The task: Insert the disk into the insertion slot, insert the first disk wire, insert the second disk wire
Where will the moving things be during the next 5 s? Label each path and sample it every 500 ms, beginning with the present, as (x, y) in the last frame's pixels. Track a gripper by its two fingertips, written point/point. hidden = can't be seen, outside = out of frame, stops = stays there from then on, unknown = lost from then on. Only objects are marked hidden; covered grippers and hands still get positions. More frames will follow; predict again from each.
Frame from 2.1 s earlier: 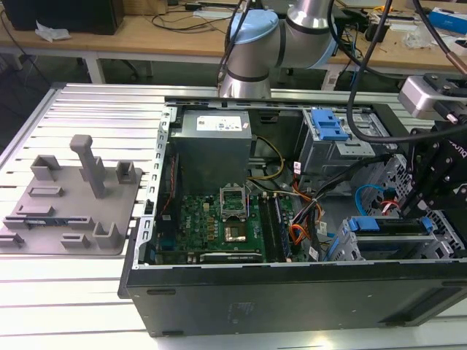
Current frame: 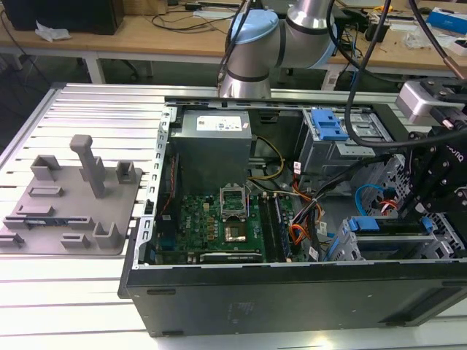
gripper: (405, 210)/(407, 214) (404, 211)/(407, 215) (404, 212)/(406, 216) (403, 213)/(405, 217) (401, 208)/(408, 220) (407, 191)/(421, 214) (407, 190)/(422, 213) (407, 190)/(421, 213) (407, 190)/(421, 213) (407, 190)/(421, 212) (401, 181)/(416, 200)

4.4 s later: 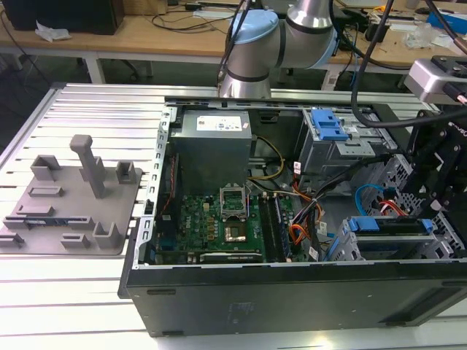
gripper: (407, 190)/(421, 213) (403, 183)/(417, 204) (398, 185)/(414, 203) (387, 181)/(402, 198) (387, 180)/(405, 197) (379, 181)/(396, 198) (380, 184)/(397, 200) (381, 184)/(398, 200) (380, 183)/(397, 199) (379, 183)/(397, 199) (379, 183)/(392, 195)

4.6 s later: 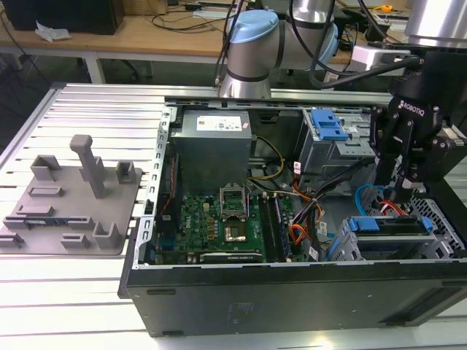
gripper: (379, 183)/(396, 198) (378, 182)/(391, 194) (379, 183)/(388, 192) stops

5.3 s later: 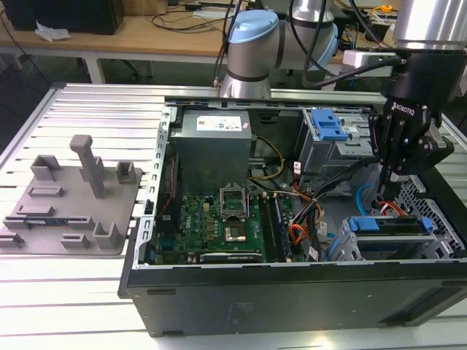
gripper: (384, 190)/(386, 193) (382, 185)/(384, 188) (381, 187)/(383, 189) (381, 188)/(383, 191) (384, 194)/(386, 197) (387, 200)/(389, 203) (388, 202)/(390, 206) (388, 202)/(390, 206) (388, 203)/(390, 207) (389, 206)/(391, 209) (391, 208)/(393, 212)

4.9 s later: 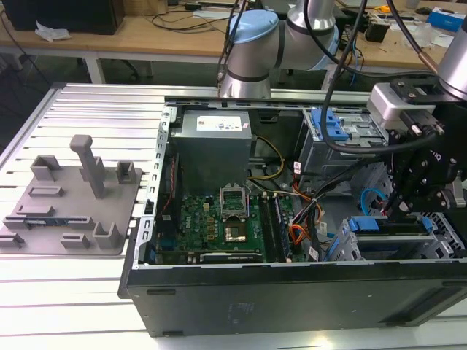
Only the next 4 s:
gripper: (391, 208)/(393, 212) (391, 209)/(393, 212) (391, 209)/(393, 213) (390, 210)/(392, 214) (390, 211)/(392, 215) (389, 212)/(391, 216) (388, 213)/(390, 217) (391, 197)/(400, 213) (397, 186)/(406, 201)

